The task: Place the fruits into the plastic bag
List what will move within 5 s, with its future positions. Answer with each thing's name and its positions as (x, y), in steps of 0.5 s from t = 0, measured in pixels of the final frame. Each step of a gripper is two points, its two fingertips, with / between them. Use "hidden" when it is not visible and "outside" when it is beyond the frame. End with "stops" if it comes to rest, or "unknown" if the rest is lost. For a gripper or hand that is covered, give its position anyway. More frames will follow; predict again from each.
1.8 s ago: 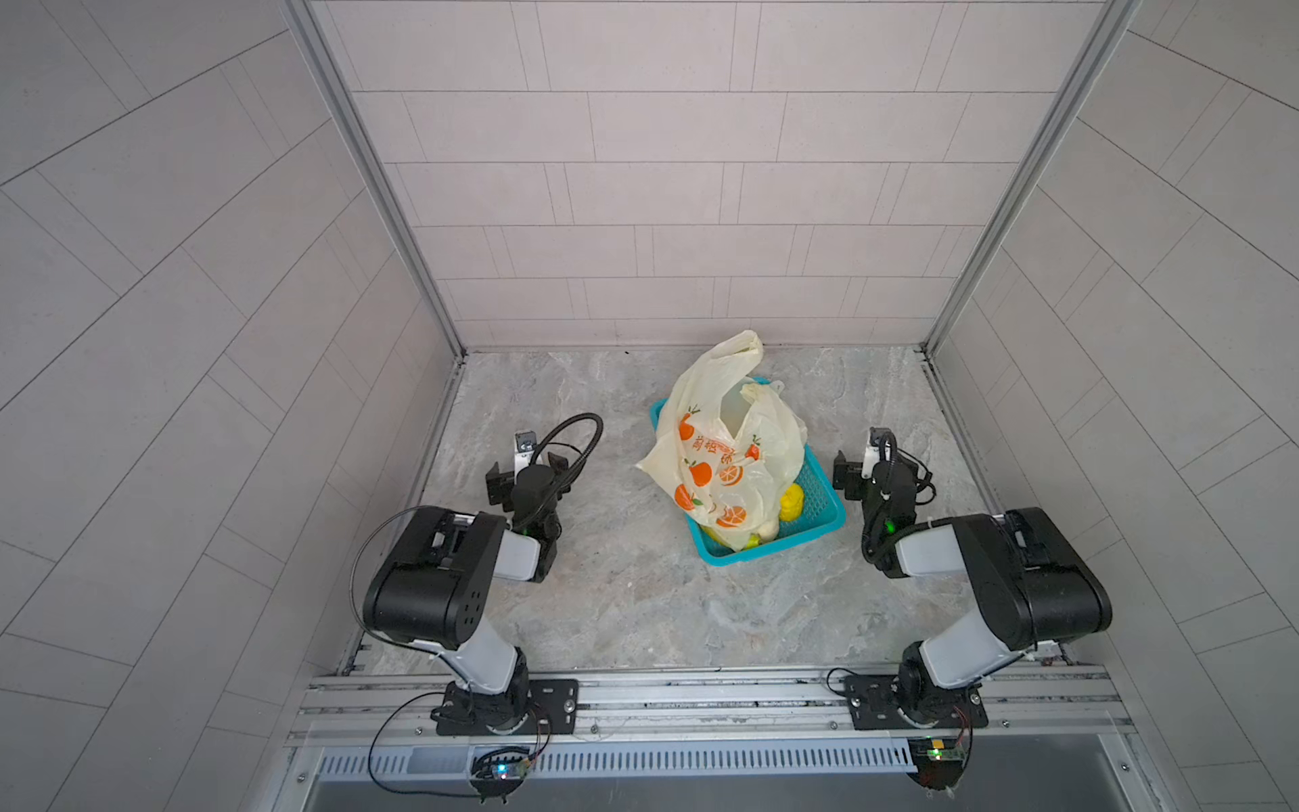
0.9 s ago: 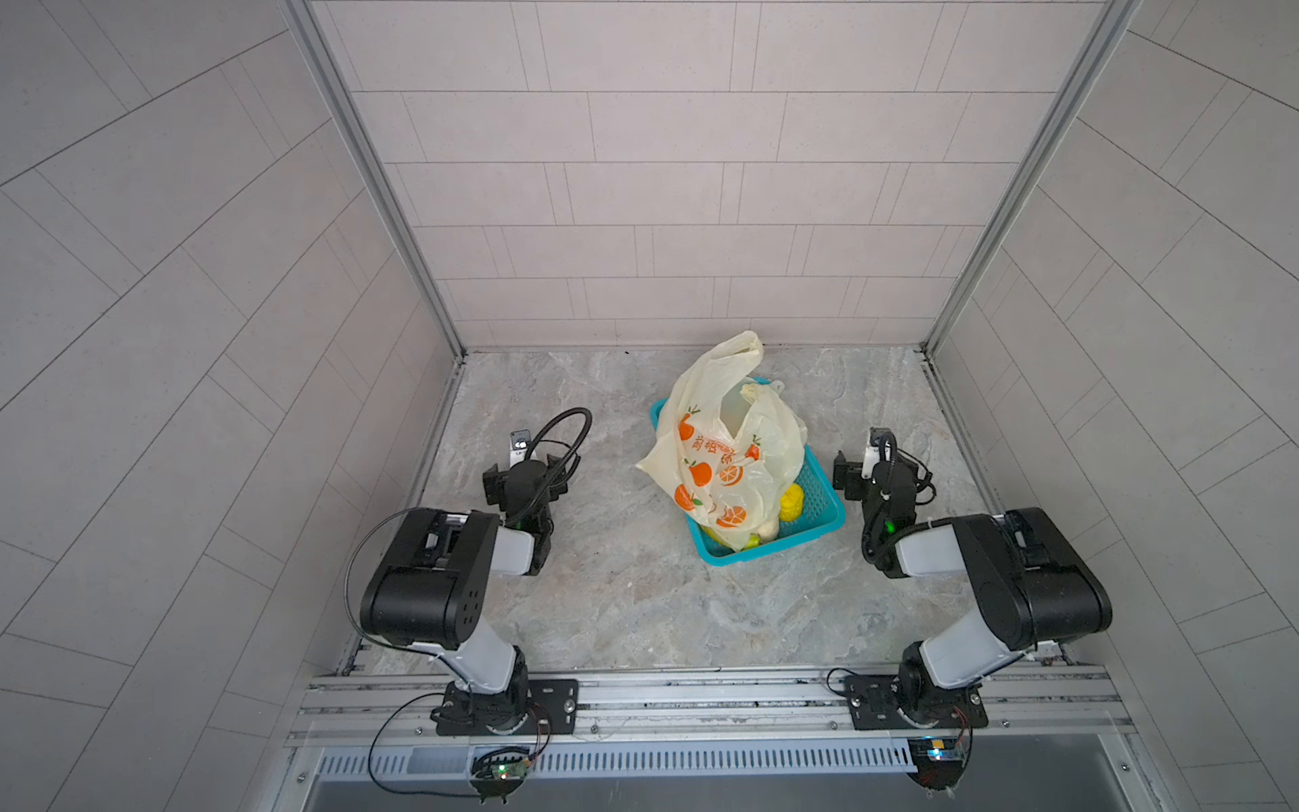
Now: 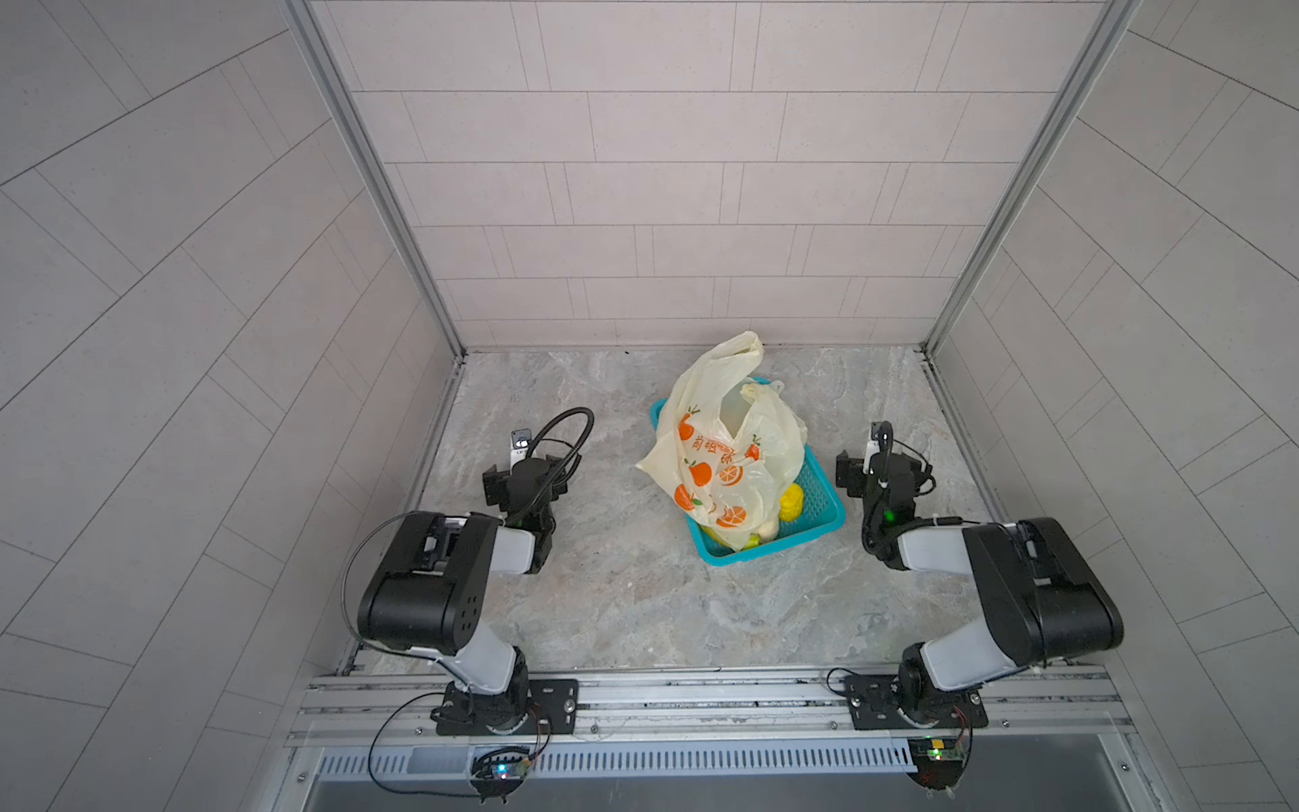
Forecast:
cream plastic bag with orange print: (725, 447) (725, 447) (725, 447) (729, 447) (716, 422) (690, 406) (680, 411) (684, 424) stops
left gripper: (491, 469)/(501, 471) (584, 476)/(577, 459) (621, 473)/(619, 451) (663, 473)/(663, 462) (657, 432)/(656, 427) (619, 394)/(617, 390) (614, 401)/(612, 394) (627, 423)/(625, 414) (658, 423)/(656, 413) (713, 417)/(712, 406) (730, 415)/(730, 405)
right gripper: (838, 459)/(846, 453) (742, 423)/(738, 404) (694, 451)/(688, 436) (712, 436)/(708, 426) (712, 412)/(713, 405) (702, 396)/(704, 390) (691, 390)/(692, 383) (662, 393)/(664, 385) (710, 378)/(712, 370) (758, 380)/(760, 373) (781, 395)/(783, 388)

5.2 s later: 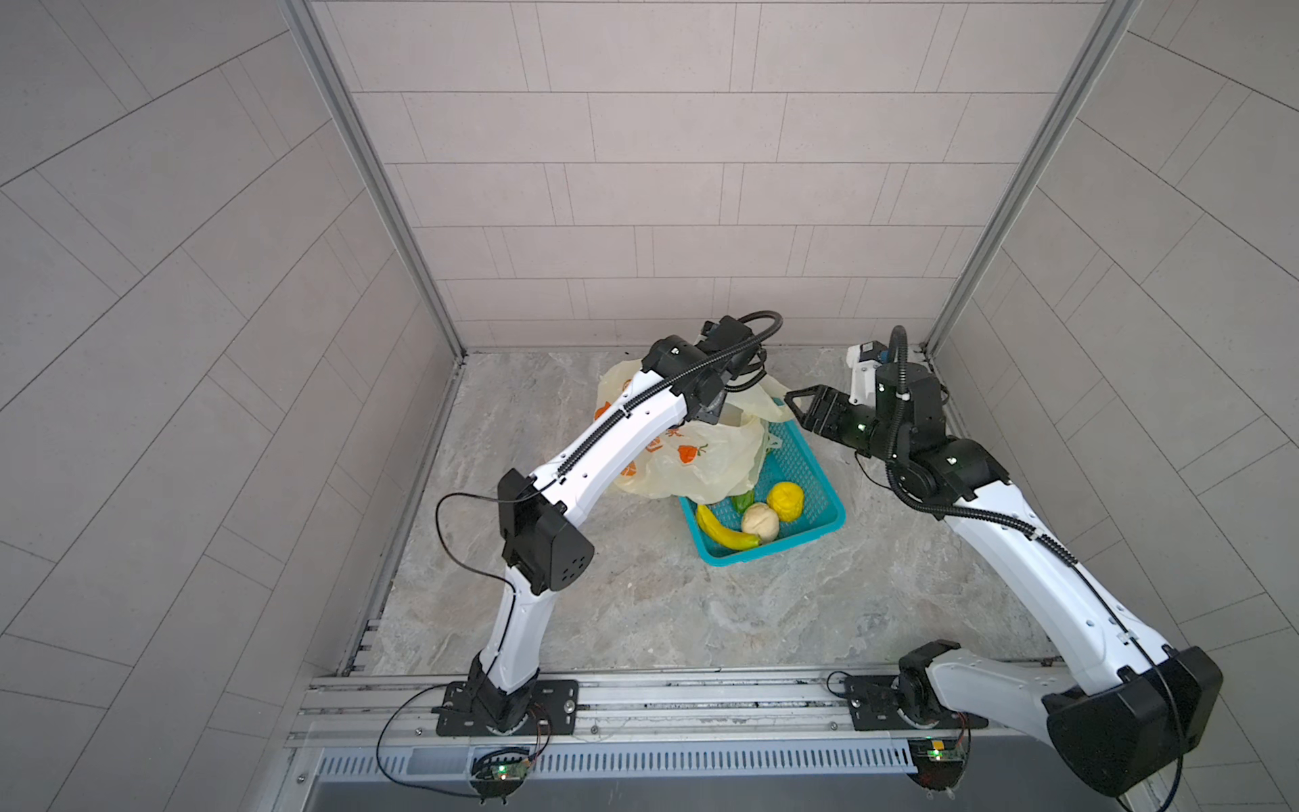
cream plastic bag with orange print: (688, 430) (668, 434) (664, 438) (662, 436) (658, 436) (654, 449) stops
long yellow-green fruit: (739, 483) (739, 483) (739, 483) (739, 483) (739, 483) (739, 483) (739, 483) (739, 483) (739, 482) (746, 460) (742, 430)
left gripper: (714, 418)/(714, 410) (652, 423)/(650, 417) (644, 428)/(642, 421) (640, 426)/(638, 420) (631, 422)/(629, 416) (631, 423)/(629, 417) (628, 429)/(626, 422) stops
right gripper: (783, 400)/(786, 392) (723, 430)/(725, 424) (681, 432)/(683, 425) (671, 437)/(672, 430) (692, 481)/(692, 473) (725, 536)/(725, 526) (761, 467)/(767, 457) (741, 489)/(754, 480) (733, 497)/(748, 490) (738, 474)/(753, 466) (735, 444)/(752, 432)

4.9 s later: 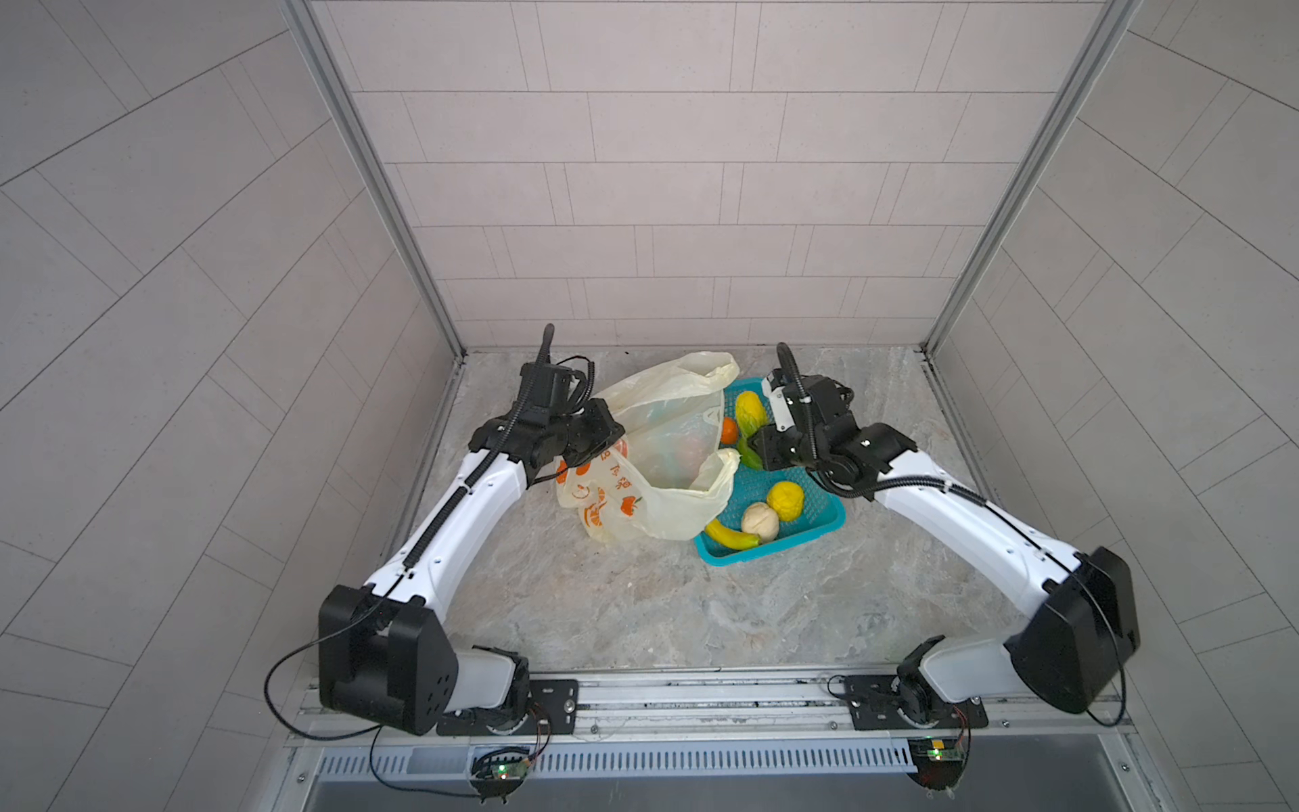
long yellow-green fruit: (753, 430) (711, 429) (669, 436) (649, 461) hidden hidden hidden hidden hidden hidden hidden
right gripper: (747, 445)/(763, 432) (704, 441)/(720, 429) (661, 449)/(676, 436) (644, 477)/(658, 462) (651, 475)/(662, 460) (698, 456)/(706, 438) (760, 470)/(766, 450) (768, 492)/(787, 483) (767, 500)/(793, 496) stops

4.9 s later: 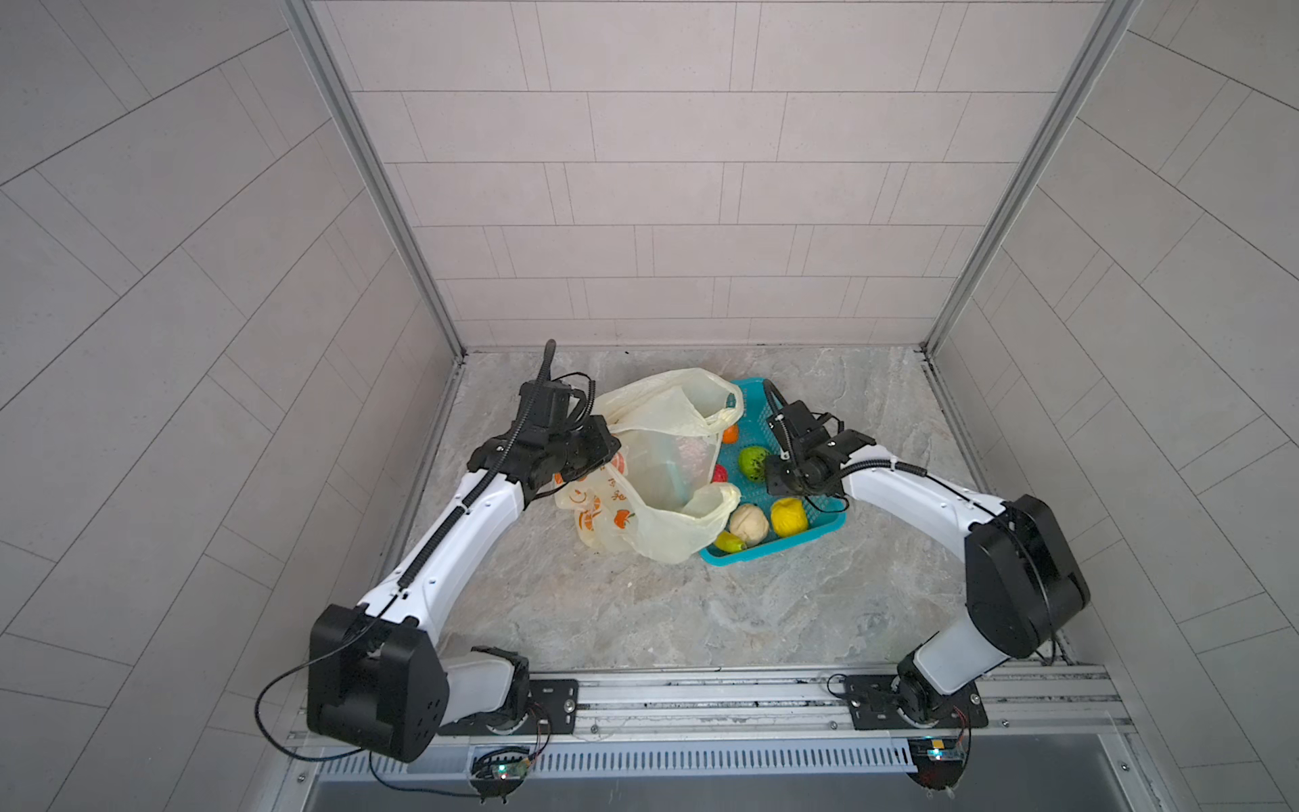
yellow lemon: (787, 516) (790, 517) (792, 518) (776, 489) (750, 461) (672, 459) (632, 482) (628, 506) stops
right gripper: (769, 495)/(792, 493) (771, 503)/(799, 502) (773, 510)/(806, 510) (761, 482)/(785, 474) (737, 455)/(754, 439) (658, 452)/(676, 437) (619, 471)/(635, 452) (633, 470)/(645, 450) (708, 455)/(720, 438) (730, 512)/(749, 499) (733, 524)/(757, 512)

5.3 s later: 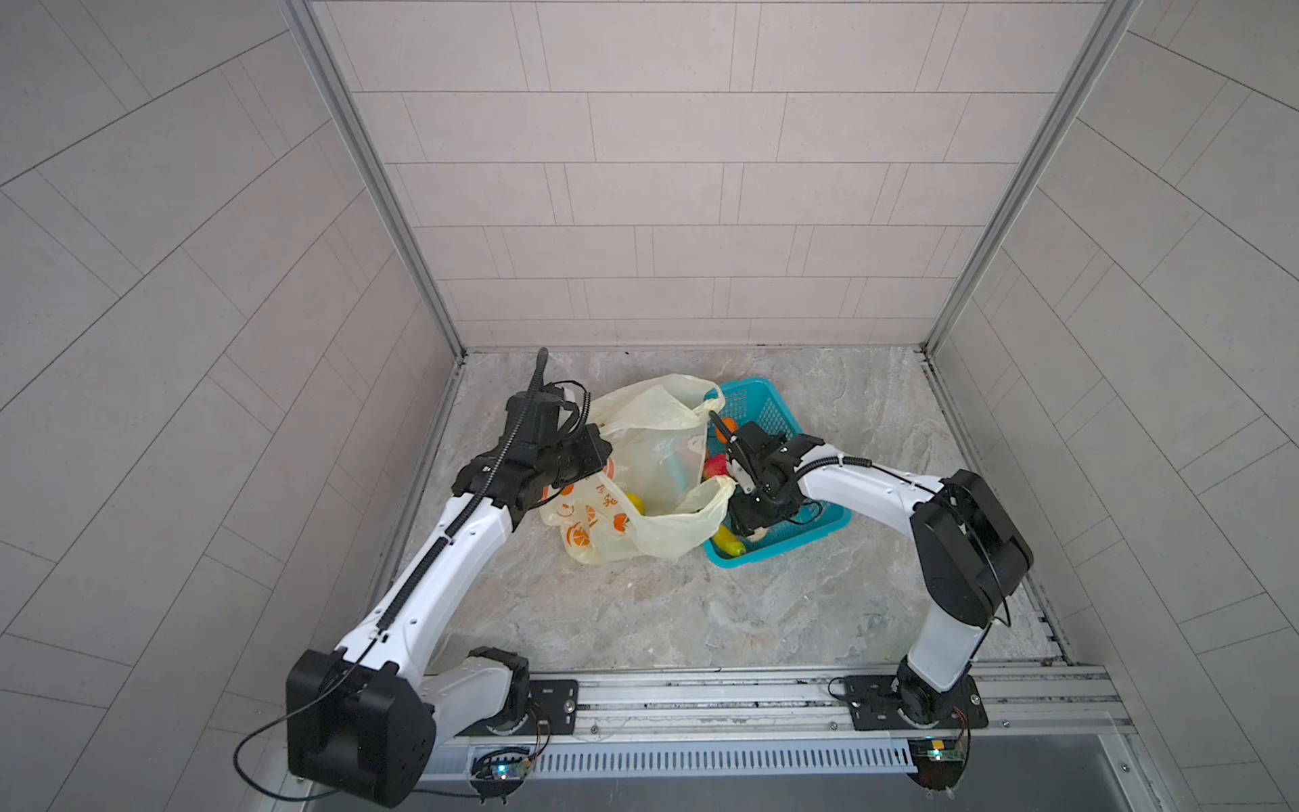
round beige fruit: (753, 524) (734, 476) (671, 449) (630, 475) hidden hidden hidden hidden hidden hidden hidden
red fruit: (717, 469) (726, 482) (729, 484) (729, 485) (729, 485) (729, 485) (728, 484) (728, 476) (717, 451) (643, 436) (626, 486)
right gripper: (735, 530)/(761, 518) (718, 489)/(737, 469) (654, 464)/(673, 442) (614, 482)/(632, 462) (666, 465)/(676, 444) (716, 460)/(724, 439) (720, 485)/(733, 465) (712, 480)/(730, 462) (699, 456)/(717, 438) (622, 447)/(643, 428) (614, 488)/(630, 466)

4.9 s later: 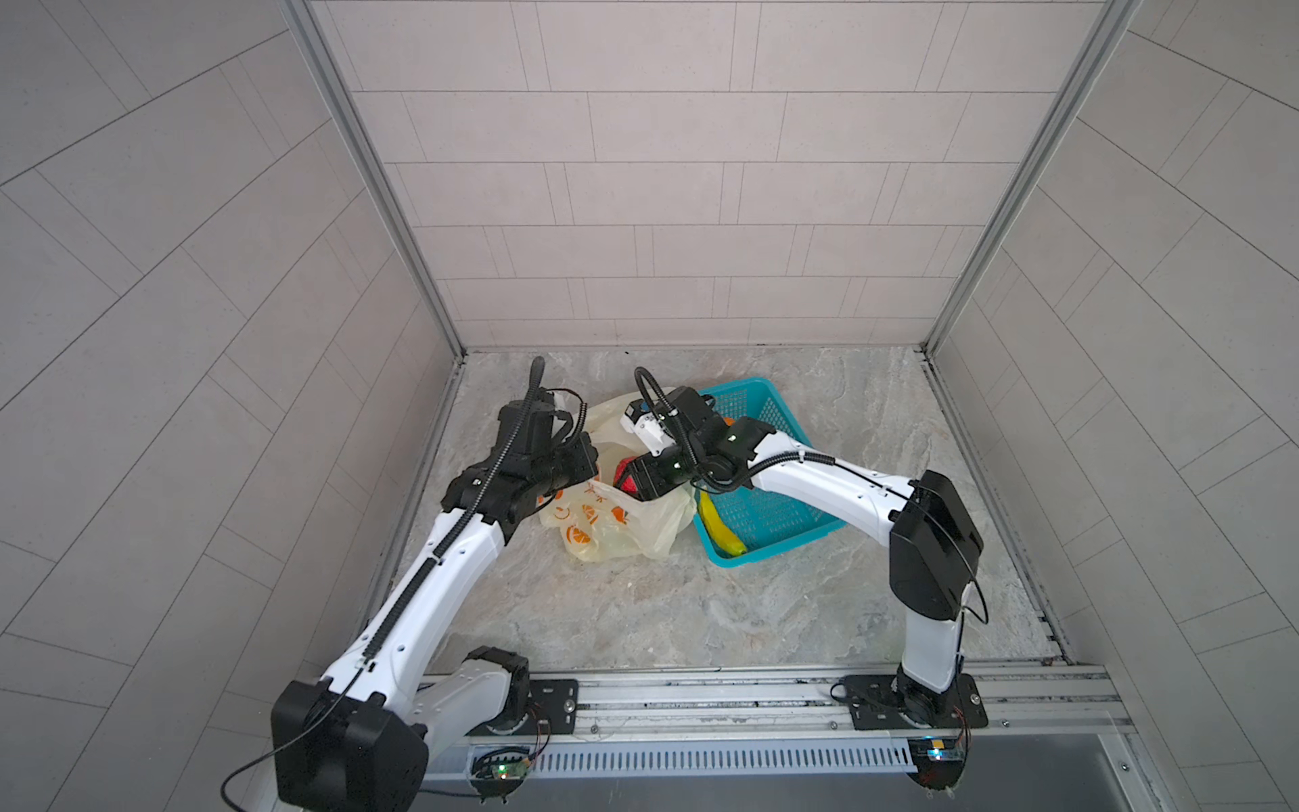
red fruit: (631, 477) (611, 514) hidden hidden hidden hidden hidden hidden hidden hidden hidden
bumpy round green fruit: hidden hidden (757, 463) (757, 463) (757, 463) (753, 449) (704, 418) (637, 453) (609, 463) (603, 477) (603, 477)
right gripper: (617, 489)/(633, 467) (610, 478)/(624, 460) (649, 451)/(663, 434) (730, 431)/(744, 416) (739, 455)/(759, 445) (735, 442)/(753, 431) (688, 418)/(706, 404) (622, 460)/(639, 441) (595, 473)/(609, 447) (631, 441)/(643, 428) (717, 412)/(729, 400)

